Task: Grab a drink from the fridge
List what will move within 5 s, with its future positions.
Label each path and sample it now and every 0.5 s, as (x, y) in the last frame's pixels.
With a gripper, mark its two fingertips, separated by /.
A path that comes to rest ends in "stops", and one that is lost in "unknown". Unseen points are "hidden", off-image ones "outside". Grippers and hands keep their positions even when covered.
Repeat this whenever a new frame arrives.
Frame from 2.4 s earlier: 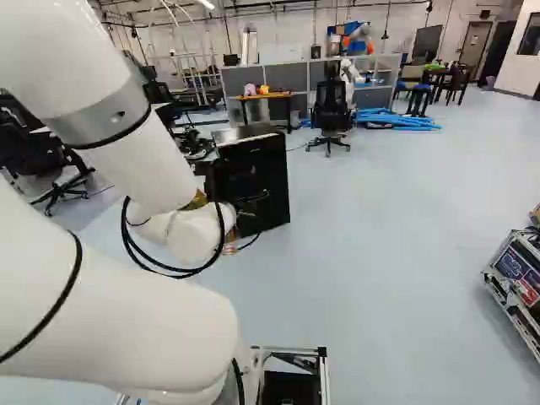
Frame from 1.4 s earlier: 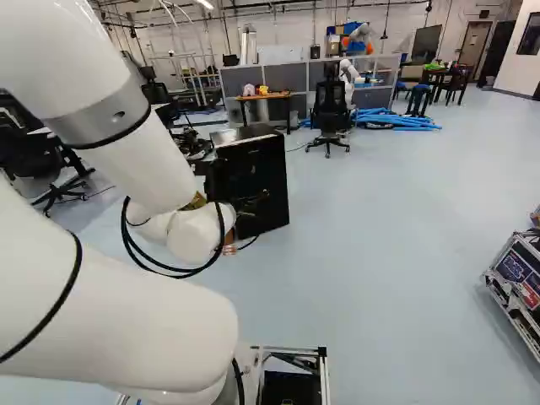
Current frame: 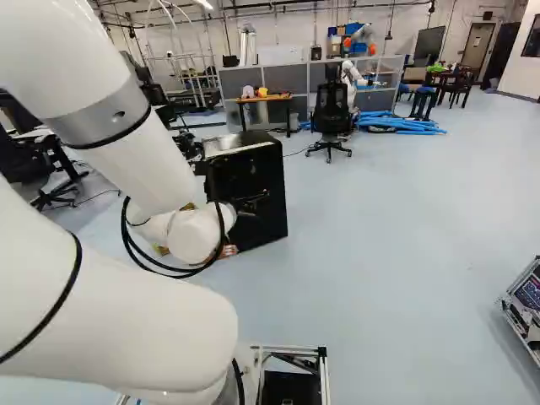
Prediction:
black mini fridge door: (249, 197) (255, 202) (263, 206) (275, 211) (284, 214) (292, 217) (298, 222) (305, 226) (303, 230) stops
black gripper with orange fingertips: (267, 193)/(246, 191) (267, 193)/(246, 191) (267, 193)/(246, 191) (267, 193)/(246, 191) (268, 193)/(239, 188) (268, 193)/(235, 187) (268, 193)/(232, 187) stops

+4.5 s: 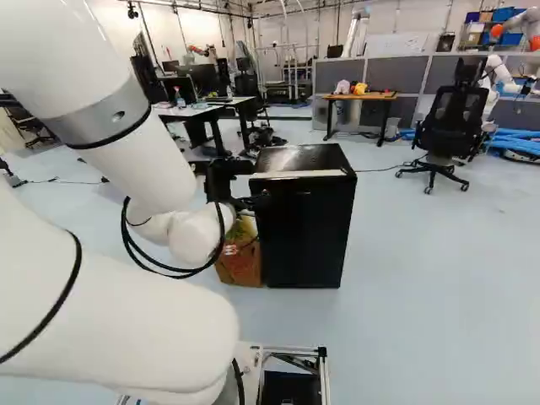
black gripper with orange fingertips: (268, 193)/(229, 187) (268, 193)/(229, 187) (268, 189)/(230, 183) (267, 186)/(230, 178) (269, 185)/(231, 178) (272, 186)/(233, 179) (272, 186)/(235, 181) (271, 187)/(236, 183) stops

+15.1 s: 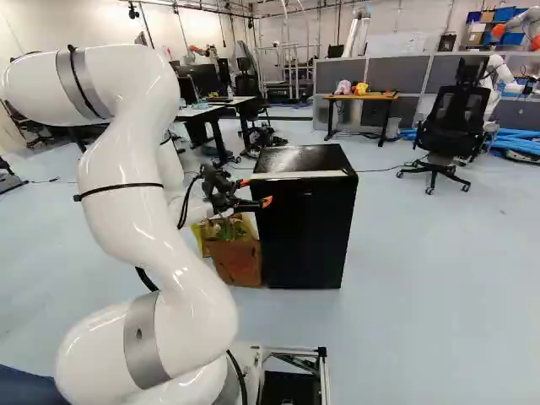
black mini fridge door: (302, 233) (303, 236) (303, 240) (304, 242) (305, 245) (308, 249) (311, 252) (315, 256) (320, 258) (326, 260) (335, 264)
black gripper with orange fingertips: (273, 198)/(253, 181) (273, 203)/(254, 186) (274, 208)/(256, 190) (275, 213)/(256, 194) (278, 223)/(257, 203) (282, 233)/(264, 210) (288, 243)/(274, 216) (295, 253)/(284, 221) (304, 259)/(301, 223) (314, 265)/(318, 226) (327, 266)/(338, 227)

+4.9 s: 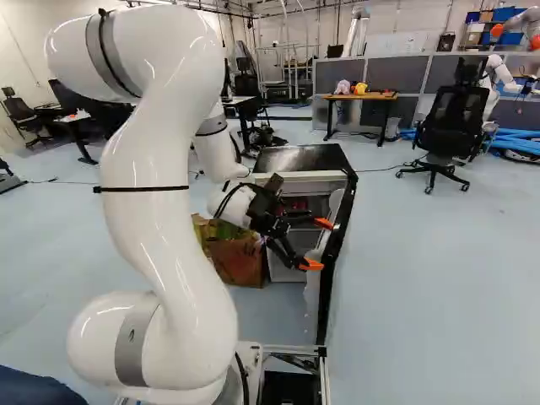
black mini fridge door: (332, 262) (348, 269) (365, 271) (378, 270) stops
black gripper with orange fingertips: (324, 267)/(333, 227) (339, 266)/(355, 227) (355, 265)/(376, 226) (365, 264)/(389, 226) (371, 257)/(383, 219) (376, 247)/(373, 209) (377, 237)/(360, 202) (372, 227)/(347, 197) (363, 225)/(337, 199) (353, 225)/(329, 202) (344, 225)/(321, 205)

